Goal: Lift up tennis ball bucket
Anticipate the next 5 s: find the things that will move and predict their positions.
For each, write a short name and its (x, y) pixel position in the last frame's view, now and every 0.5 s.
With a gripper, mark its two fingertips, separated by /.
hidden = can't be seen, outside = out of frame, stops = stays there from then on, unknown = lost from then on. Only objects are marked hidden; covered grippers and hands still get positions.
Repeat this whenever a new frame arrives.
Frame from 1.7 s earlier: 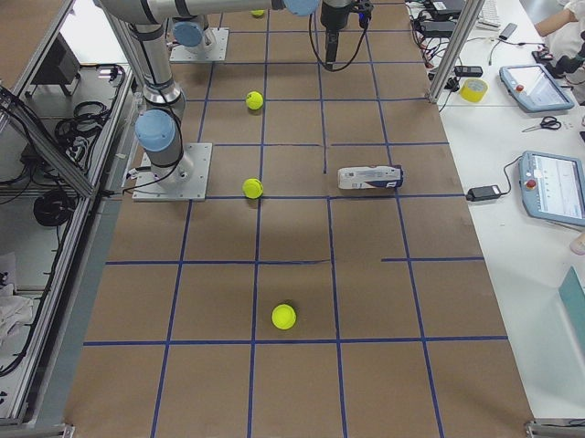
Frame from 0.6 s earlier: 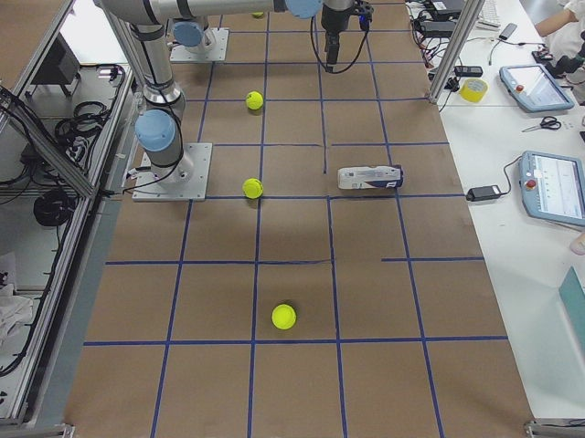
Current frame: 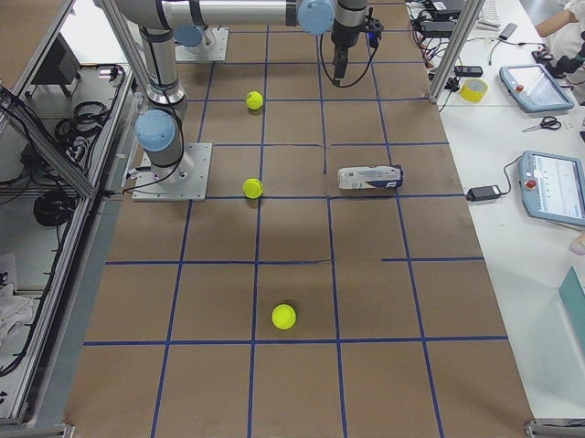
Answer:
white tennis ball can: (370, 178) (370, 178) (370, 178) (370, 178) (370, 178) (370, 178) (370, 178) (372, 173) (372, 151) (364, 121) (353, 94)
robot's right gripper: (336, 65)/(335, 84) (347, 97)/(346, 116) (360, 134)/(359, 154) (367, 160)/(369, 179) (367, 168)/(370, 186) (366, 171)/(369, 190) (365, 173)/(368, 192) (366, 175)/(368, 189) (368, 150)/(372, 163) (358, 108)/(366, 119) (344, 82)/(357, 88)

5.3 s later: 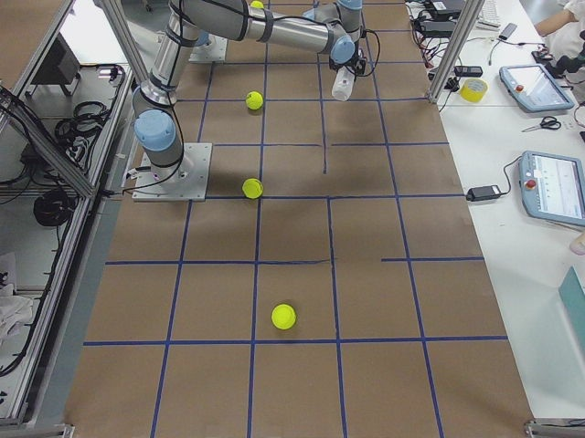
robot's left gripper: outside outside outside outside outside outside outside outside (336, 10)/(339, 12) (343, 33)/(347, 32) (344, 50)/(349, 48)
robot's right gripper: (339, 78)/(354, 81) (336, 81)/(351, 79) (337, 85)/(352, 81) (339, 87)/(354, 83) (339, 85)/(358, 80) (341, 74)/(361, 68) (350, 66)/(372, 62) (355, 66)/(379, 67) (337, 56)/(353, 66) (328, 41)/(336, 57) (327, 36)/(334, 52)

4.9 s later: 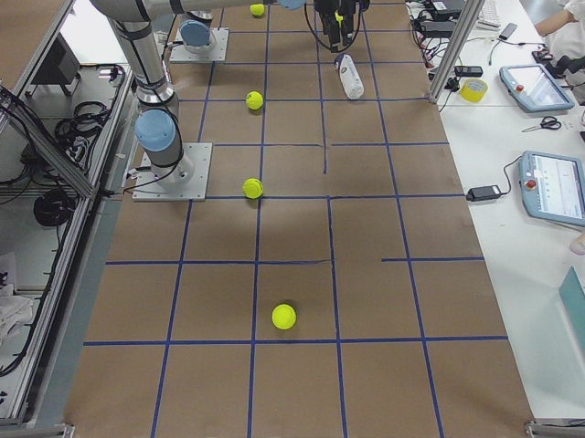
white tennis ball can: (349, 77) (349, 77) (349, 77) (350, 74) (354, 64) (358, 53) (356, 50) (352, 51) (348, 51) stops
robot's left gripper: (345, 46)/(349, 44) (343, 56)/(348, 53) (341, 60)/(347, 56) (340, 63)/(345, 60) (345, 58)/(345, 58) (358, 38)/(358, 38) (358, 32)/(358, 32) (353, 37)/(353, 37) (347, 42)/(347, 42) (344, 41)/(344, 44) (347, 22)/(347, 32)

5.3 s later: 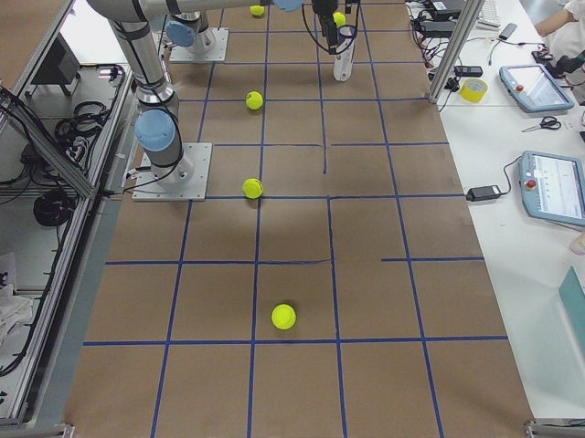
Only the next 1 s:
robot's left gripper: (347, 5)/(348, 14) outside outside

